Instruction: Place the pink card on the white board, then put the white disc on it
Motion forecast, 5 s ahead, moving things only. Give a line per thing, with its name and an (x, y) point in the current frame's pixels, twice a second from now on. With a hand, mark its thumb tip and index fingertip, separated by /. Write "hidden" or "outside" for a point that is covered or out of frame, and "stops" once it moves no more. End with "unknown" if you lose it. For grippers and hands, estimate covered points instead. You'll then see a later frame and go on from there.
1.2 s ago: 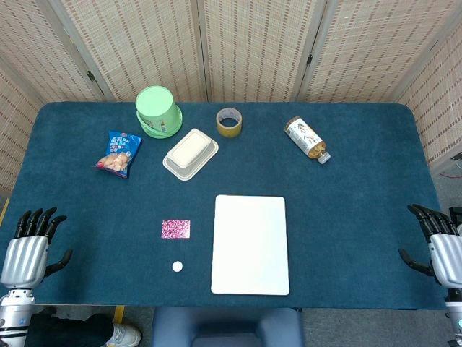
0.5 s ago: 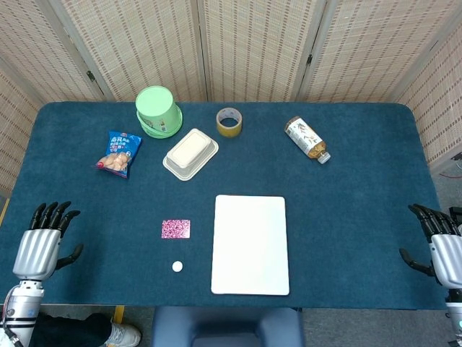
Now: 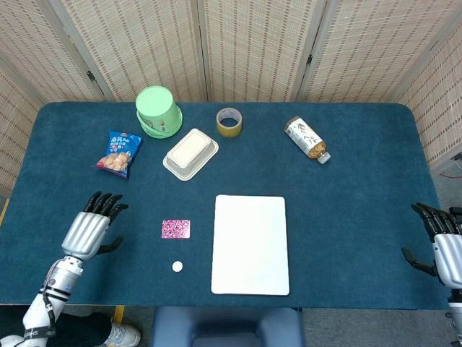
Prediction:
pink patterned card: (175, 229) (175, 229) (175, 229) (175, 229) (175, 229) (181, 231) (188, 233) (220, 244) (235, 247) stops
left robot hand: (121, 238)/(128, 206) (152, 238)/(161, 210) (166, 239)/(176, 214) (172, 239)/(181, 216) (173, 239)/(181, 217) (178, 241)/(186, 218) (184, 244)/(193, 219) (215, 252)/(227, 230) (225, 255)/(240, 232) (207, 257)/(223, 235) (186, 269)/(203, 249)
right robot hand: (403, 248)/(411, 205) (405, 250)/(414, 206) (406, 251)/(417, 207) (408, 252)/(419, 208) (409, 252)/(421, 209) (408, 251)/(419, 209) (407, 251)/(417, 208) (411, 252)/(422, 208) (412, 251)/(423, 209) (410, 251)/(421, 208) (408, 251)/(418, 207)

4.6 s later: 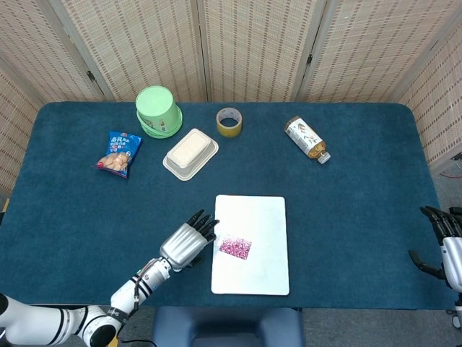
small white disc: hidden hidden (177, 267) (177, 267) (179, 266) (186, 263) (213, 250) (233, 246) (237, 245) stops
left robot hand: (200, 258)/(216, 237) (183, 272)/(199, 252) (175, 271)/(186, 254) (175, 272)/(185, 255) (177, 271)/(187, 254) (183, 267)/(194, 250) (209, 256)/(222, 239) (230, 252)/(244, 235) (234, 253)/(251, 232) (219, 238)/(235, 212) (154, 213)/(160, 183)

